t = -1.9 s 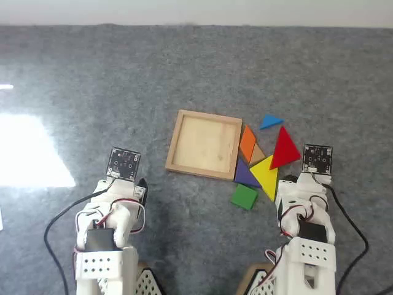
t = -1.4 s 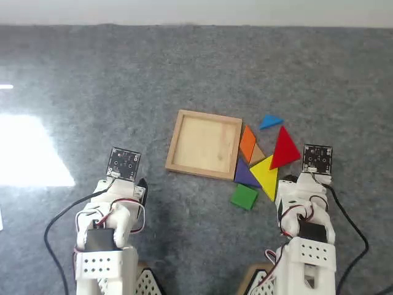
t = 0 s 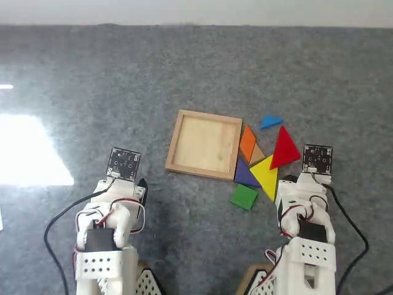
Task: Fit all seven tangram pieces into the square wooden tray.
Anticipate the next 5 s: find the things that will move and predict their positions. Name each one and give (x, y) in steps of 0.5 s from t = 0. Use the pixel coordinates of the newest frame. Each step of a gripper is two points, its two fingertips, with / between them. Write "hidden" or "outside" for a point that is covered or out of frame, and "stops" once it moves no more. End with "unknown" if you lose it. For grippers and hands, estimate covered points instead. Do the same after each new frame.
right gripper: (295, 184)/(302, 184) (295, 184)/(302, 184) (294, 184)/(300, 184) (292, 177)/(298, 177) (289, 160)/(296, 160) (286, 142)/(293, 142) (279, 141)/(289, 141) (281, 144)/(299, 146) (282, 143)/(305, 145) stops

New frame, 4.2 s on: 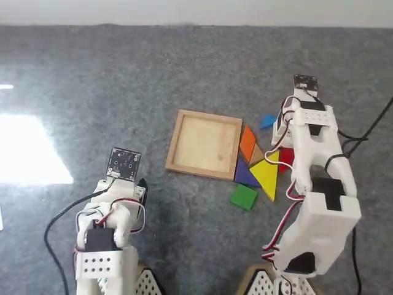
right gripper: (281, 143)/(306, 144) (279, 143)/(307, 144) (280, 143)/(305, 143) (280, 141)/(304, 142) (279, 144)/(305, 144) (279, 149)/(305, 149) (281, 151)/(308, 150) (283, 150)/(310, 149) (276, 147)/(301, 142) stops

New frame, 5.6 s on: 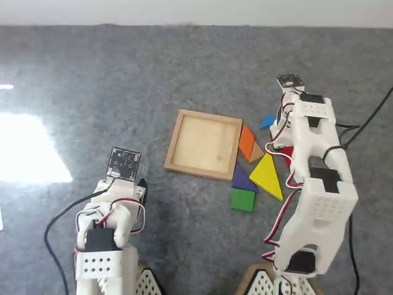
large red triangle: (294, 149) (295, 150) (295, 151) hidden hidden hidden hidden (295, 151) (298, 152) (303, 154) (307, 157)
right gripper: (280, 145)/(305, 141) (268, 134)/(293, 130) (265, 139)/(289, 131) (265, 155)/(290, 149) (269, 154)/(295, 150) (273, 153)/(298, 146) (277, 151)/(302, 142) (281, 150)/(305, 140) (284, 149)/(309, 141) (290, 149)/(315, 144) (296, 149)/(321, 148)

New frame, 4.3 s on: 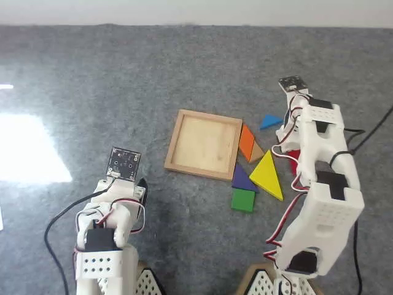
large red triangle: (301, 153) (305, 156) (307, 157) (307, 158) (306, 158) (306, 158) (304, 157) (302, 157) (292, 152) (249, 149) (211, 143)
right gripper: (287, 149)/(313, 143) (294, 149)/(319, 146) (296, 150)/(321, 149) (290, 151)/(317, 148) (289, 154)/(317, 150) (291, 158)/(318, 152) (291, 157)/(316, 152) (292, 156)/(315, 152) (281, 151)/(304, 147) (239, 147)/(262, 143) (202, 142)/(225, 138)

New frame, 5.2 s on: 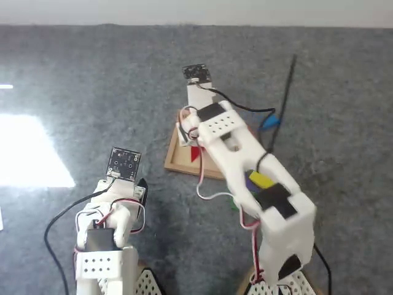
large red triangle: (200, 138) (185, 136) (185, 136) (189, 141) (195, 142) (196, 142) (196, 142) (195, 142) (186, 141) stops
right gripper: (192, 136)/(214, 133) (177, 135)/(199, 133) (177, 134)/(200, 135) (181, 135)/(206, 136) (187, 128)/(212, 130) (200, 129)/(224, 130) (196, 133)/(211, 132) (192, 139)/(201, 138) (199, 131)/(206, 130) (218, 129)/(225, 128) (250, 153)/(260, 150)

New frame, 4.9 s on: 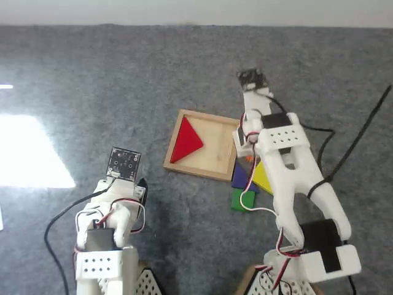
large yellow triangle: (266, 176) (266, 176) (266, 176) (266, 176) (266, 175) (267, 174) (272, 174) (275, 171) hidden hidden (256, 132)
right gripper: (247, 147)/(257, 144) (260, 176)/(274, 171) (259, 176)/(279, 170) (251, 176)/(274, 168) (250, 175)/(275, 168) (252, 173)/(277, 169) (258, 171)/(280, 167) (252, 157)/(274, 151) (241, 140)/(261, 129) (243, 138)/(262, 127) (244, 144)/(263, 132)

